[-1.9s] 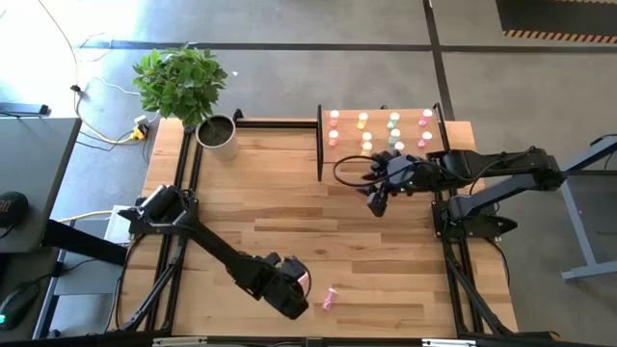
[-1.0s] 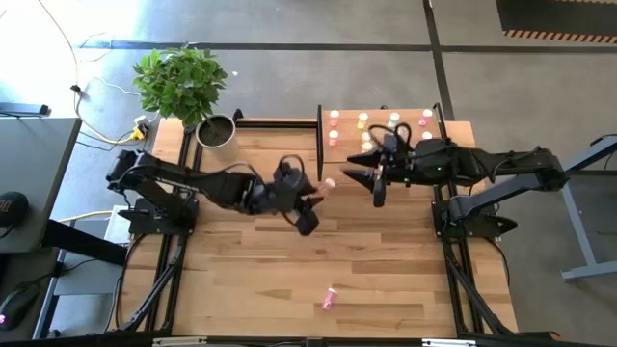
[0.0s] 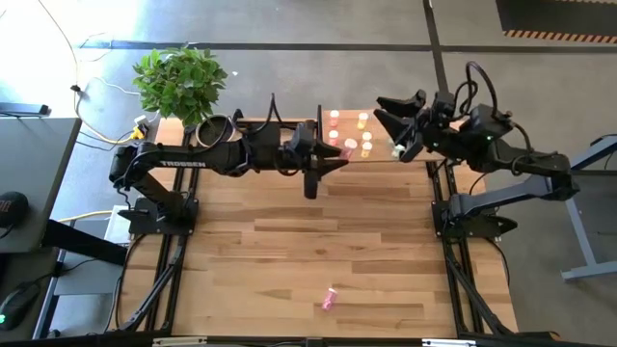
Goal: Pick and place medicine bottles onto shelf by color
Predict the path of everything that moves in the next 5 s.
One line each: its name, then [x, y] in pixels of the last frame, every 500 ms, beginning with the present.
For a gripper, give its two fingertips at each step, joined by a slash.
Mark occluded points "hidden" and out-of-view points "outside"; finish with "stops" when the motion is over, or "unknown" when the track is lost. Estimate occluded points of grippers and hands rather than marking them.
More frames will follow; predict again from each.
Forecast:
coral bottle with white cap: [348, 149] [351, 156] [353, 163] [354, 171] [353, 171] [352, 171] [352, 170] [352, 170] [352, 170] [352, 170] [355, 152]
robot's left gripper: [348, 154]/[349, 161] [350, 155]/[351, 163] [349, 168]/[350, 175] [350, 175]/[351, 182] [350, 173]/[352, 180] [349, 174]/[350, 181] [348, 173]/[350, 180] [348, 173]/[350, 180] [348, 174]/[350, 181] [345, 173]/[347, 186] [329, 162]/[333, 177]
robot's right gripper: [375, 110]/[377, 100] [355, 135]/[358, 123] [353, 152]/[356, 142] [355, 167]/[357, 158] [351, 171]/[354, 163] [352, 170]/[354, 163] [353, 171]/[355, 165] [352, 170]/[354, 165] [353, 170]/[355, 166] [353, 170]/[355, 166] [357, 159]/[360, 155]

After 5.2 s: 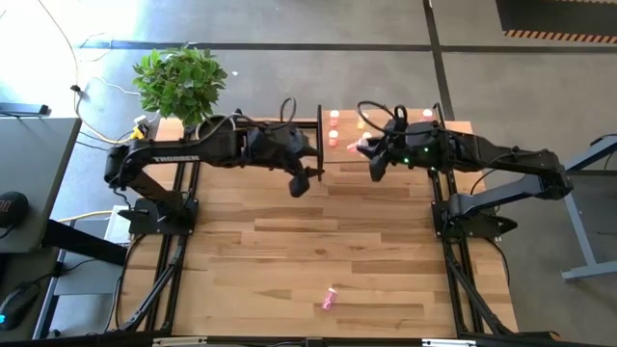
coral bottle with white cap: [357, 146] [351, 138] [347, 131] hidden hidden hidden [334, 147] stops
robot's left gripper: [321, 155]/[324, 171] [306, 154]/[305, 171] [310, 168]/[311, 182] [303, 159]/[303, 173] [300, 157]/[300, 172] [300, 157]/[300, 172] [300, 157]/[300, 172] [300, 157]/[300, 172] [300, 157]/[300, 172] [299, 159]/[299, 173] [298, 180]/[299, 193]
robot's right gripper: [358, 147]/[362, 143] [355, 126]/[359, 122] [341, 140]/[345, 134] [336, 145]/[340, 140] [334, 151]/[340, 147] [331, 153]/[336, 149] [331, 153]/[336, 149] [332, 153]/[337, 148] [330, 151]/[338, 144] [333, 147]/[341, 140] [336, 148]/[343, 141]

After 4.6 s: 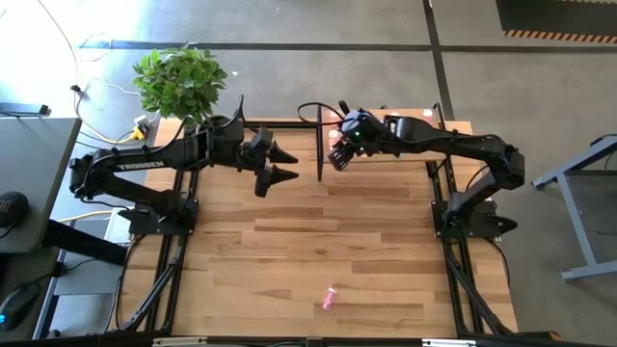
robot's left gripper: [298, 163]/[299, 176] [298, 187]/[299, 200] [295, 197]/[297, 210] [306, 222]/[312, 238] [316, 263]/[324, 278] [321, 285]/[328, 299] [324, 289]/[331, 303] [327, 290]/[334, 303] [321, 293]/[327, 307] [319, 285]/[323, 301] [319, 286]/[320, 297]
robot's right gripper: [333, 147]/[341, 140] [336, 148]/[343, 140] [347, 160]/[352, 150] [358, 173]/[363, 162] [361, 174]/[365, 163] [361, 170]/[366, 160] stops

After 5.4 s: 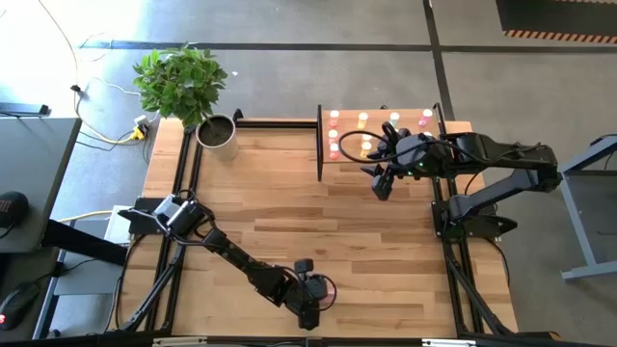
pink bottle with white cap: [327, 299] [335, 285] [364, 264] [384, 234] [385, 205] [382, 189] stops
robot's left gripper: [321, 290]/[321, 296] [332, 283]/[333, 289] [360, 265]/[361, 272] [384, 236]/[382, 241] [383, 207]/[379, 212] [381, 194]/[377, 199] [381, 194]/[378, 199] stops
robot's right gripper: [362, 168]/[367, 157] [369, 175]/[373, 165] [389, 170]/[390, 159] [398, 154]/[401, 143] [412, 145]/[416, 132] [398, 178]/[402, 164] [390, 188]/[393, 175] [382, 193]/[386, 180] [383, 191]/[386, 184] stops

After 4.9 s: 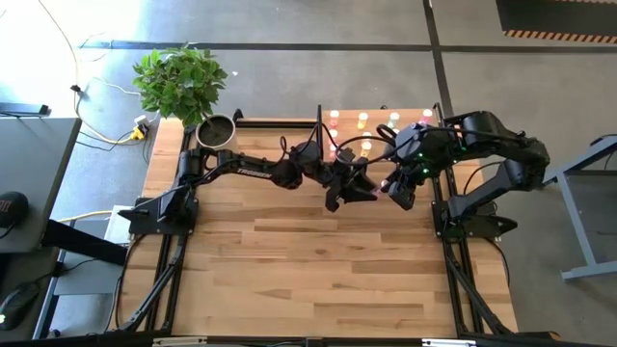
pink bottle with white cap: [380, 188] [383, 181] [389, 162] [400, 139] [416, 144] [425, 145] [424, 149] [423, 167] [419, 177] hidden hidden
robot's left gripper: [381, 192]/[377, 198] [380, 177]/[374, 186] [377, 173]/[371, 181] [377, 174]/[371, 182] [376, 168]/[371, 177] [376, 156]/[375, 166] [364, 138]/[363, 148] [361, 142]/[360, 152] [357, 155]/[356, 165] [359, 165]/[357, 175] [359, 167]/[357, 177]
robot's right gripper: [383, 191]/[385, 186] [385, 184]/[388, 179] [393, 165]/[396, 160] [408, 134]/[412, 130] [434, 149]/[439, 146] [430, 140]/[434, 136] [427, 151]/[431, 148] [427, 166]/[432, 164] [418, 184]/[423, 182] [415, 172]/[420, 171] [421, 158]/[427, 157]

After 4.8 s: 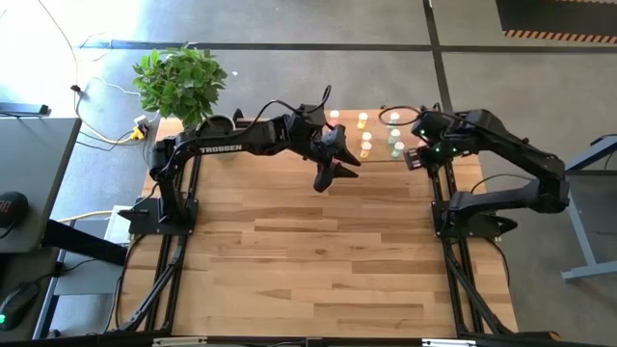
pink bottle with white cap: hidden hidden hidden [407, 163] [407, 166] hidden hidden hidden hidden [426, 150] [426, 151]
robot's left gripper: [359, 167]/[357, 177] [358, 168]/[356, 178] [358, 168]/[356, 178] [360, 176]/[357, 186] [361, 180]/[357, 192] stops
robot's right gripper: [422, 162]/[427, 160] [420, 148]/[425, 146] [417, 144]/[422, 143] [409, 167]/[414, 164] [411, 166]/[418, 164] [426, 157]/[432, 156] [432, 147]/[439, 147] [430, 155]/[438, 155] [433, 152]/[440, 151] [425, 153]/[432, 151] [426, 151]/[433, 150]

